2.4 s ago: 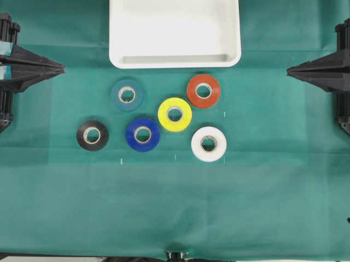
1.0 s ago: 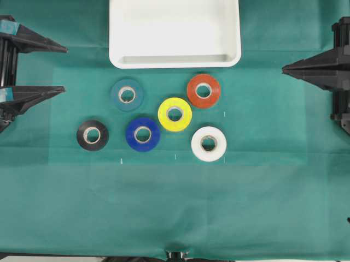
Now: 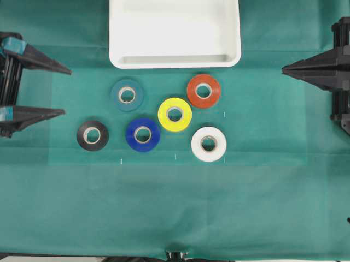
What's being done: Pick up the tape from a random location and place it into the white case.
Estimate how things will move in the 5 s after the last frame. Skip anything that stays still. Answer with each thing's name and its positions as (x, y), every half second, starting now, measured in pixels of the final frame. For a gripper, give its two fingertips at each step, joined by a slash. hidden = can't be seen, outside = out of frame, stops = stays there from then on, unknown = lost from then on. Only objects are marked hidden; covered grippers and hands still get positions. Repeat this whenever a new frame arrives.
robot's left gripper: (73, 69)/(63, 118) (85, 73)/(76, 122) (146, 70)/(140, 119) (212, 71)/(207, 124) (236, 62)/(234, 114) (235, 65)/(232, 115) (229, 83)/(228, 128) (223, 86)/(222, 130) (224, 85)/(223, 130) (223, 88)/(221, 132) (219, 96)/(219, 137)

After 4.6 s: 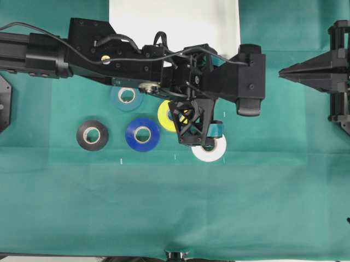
robot's left gripper: (223, 90)/(221, 133) (219, 97)/(218, 137) (211, 105)/(213, 143) (208, 112)/(208, 148) (207, 115)/(208, 149) (207, 115)/(208, 149) (206, 119)/(207, 145) (205, 128)/(206, 138) (206, 128)/(207, 137) (210, 124)/(210, 135) (208, 122)/(207, 133)

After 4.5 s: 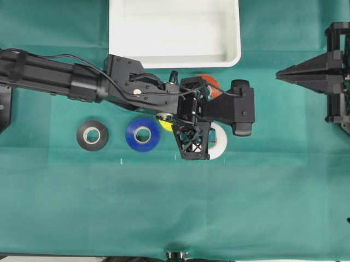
white tape roll: (208, 141) (205, 141) (203, 141) (202, 141) (202, 141) (201, 130) (201, 112) (191, 59) (180, 18) (179, 16) (179, 15)
robot's left gripper: (210, 124)/(210, 135) (208, 122)/(208, 133) (206, 120)/(206, 132) (205, 120)/(204, 133) (205, 120)/(204, 133) (205, 120)/(204, 133) (202, 93)/(203, 106) (190, 39)/(193, 51) (177, 1)/(182, 12) stops

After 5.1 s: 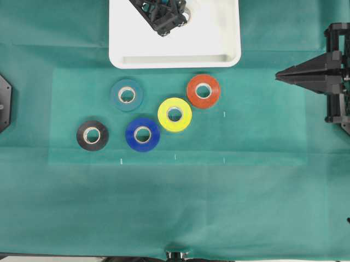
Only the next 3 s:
white tape roll: (179, 15) (173, 16) (168, 16) (162, 17) stops
robot's left gripper: outside/(181, 10) (167, 1)/(172, 11) (162, 4)/(167, 12) (158, 12)/(163, 19) (158, 13)/(163, 21) (152, 4)/(169, 31) (152, 5)/(169, 30)

